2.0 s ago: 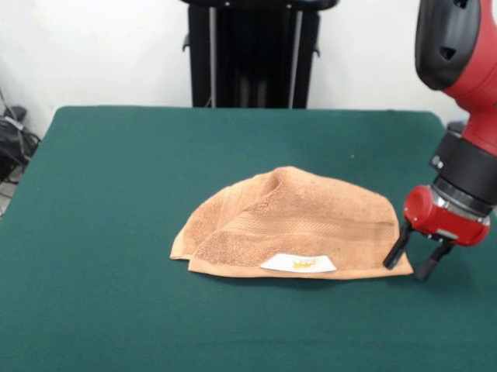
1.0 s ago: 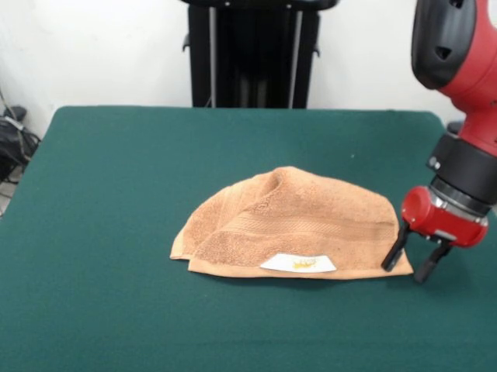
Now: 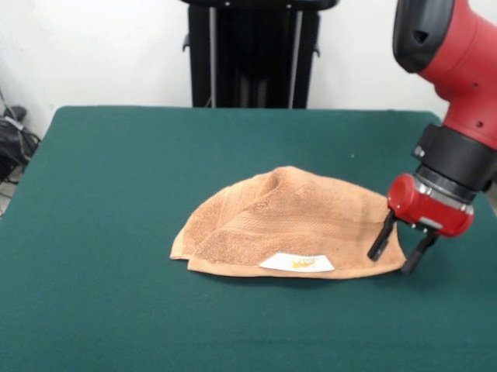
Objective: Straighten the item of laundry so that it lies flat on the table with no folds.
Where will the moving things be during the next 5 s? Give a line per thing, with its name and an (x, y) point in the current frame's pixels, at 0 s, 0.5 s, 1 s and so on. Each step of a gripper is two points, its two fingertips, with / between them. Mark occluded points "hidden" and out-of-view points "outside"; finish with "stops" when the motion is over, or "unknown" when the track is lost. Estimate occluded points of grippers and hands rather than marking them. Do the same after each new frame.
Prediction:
gripper: (405, 272)/(381, 263) (418, 265)/(395, 257) (420, 265)/(396, 256) (420, 269)/(396, 260) (412, 273)/(389, 265) (412, 275)/(388, 266) (417, 274)/(394, 265) (417, 274)/(394, 265) (412, 274)/(388, 265) (402, 268)/(378, 258) (395, 258)/(383, 253)

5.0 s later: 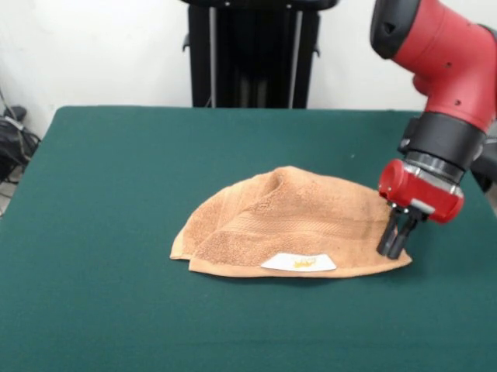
gripper: (392, 258)/(389, 257) (391, 271)/(391, 271) (394, 271)/(394, 271) (414, 251)/(414, 251) (439, 243)/(411, 234) (415, 199)/(391, 192) (413, 199)/(390, 193) (412, 200)/(389, 193) (415, 199)/(391, 192) (413, 207)/(390, 200) (412, 215)/(389, 208)

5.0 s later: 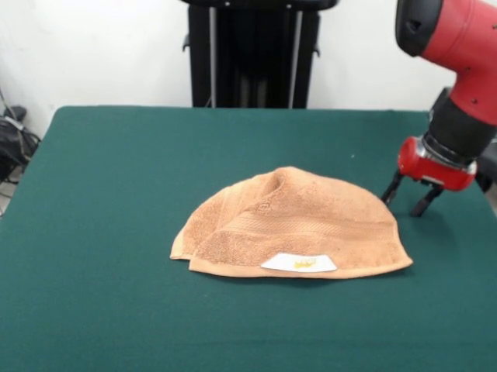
gripper: (412, 215)/(389, 208) (413, 216)/(389, 209) (413, 216)/(390, 209) (422, 216)/(398, 209) (440, 202)/(413, 194) (433, 212)/(408, 204) (422, 228)/(396, 219) (415, 228)/(389, 219) (421, 228)/(396, 219) (423, 234)/(400, 226) (423, 237)/(401, 230)

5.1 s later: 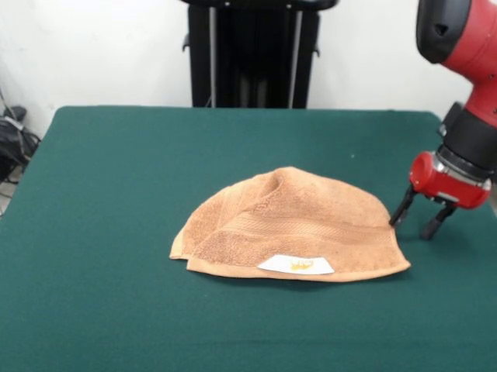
gripper: (423, 237)/(400, 229) (428, 239)/(405, 231) (434, 247)/(411, 240) (434, 249)/(411, 242) (434, 251)/(412, 243) (436, 255)/(414, 247) stops

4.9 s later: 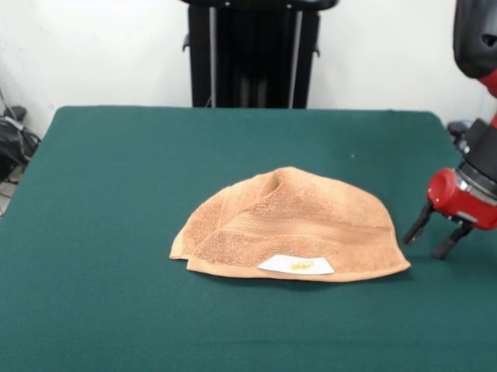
gripper: (436, 257)/(414, 248) (432, 256)/(410, 247) (425, 256)/(402, 246) (421, 273)/(397, 263) (422, 275)/(398, 265) (422, 276)/(399, 267) (422, 282)/(398, 272) (422, 283)/(398, 274) (422, 283)/(398, 274) (422, 282)/(398, 273) (420, 279)/(397, 270)

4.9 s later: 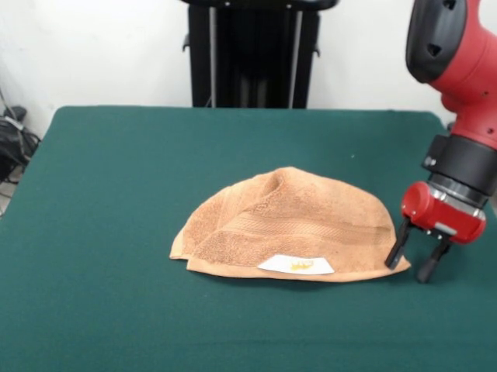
gripper: (421, 280)/(398, 271) (411, 268)/(389, 258) (409, 267)/(389, 257) (420, 292)/(398, 282) (422, 301)/(399, 291) (420, 294)/(396, 285) (420, 294)/(396, 284) (420, 293)/(396, 284) (416, 287)/(392, 277) (414, 282)/(391, 272) (416, 287)/(392, 277)

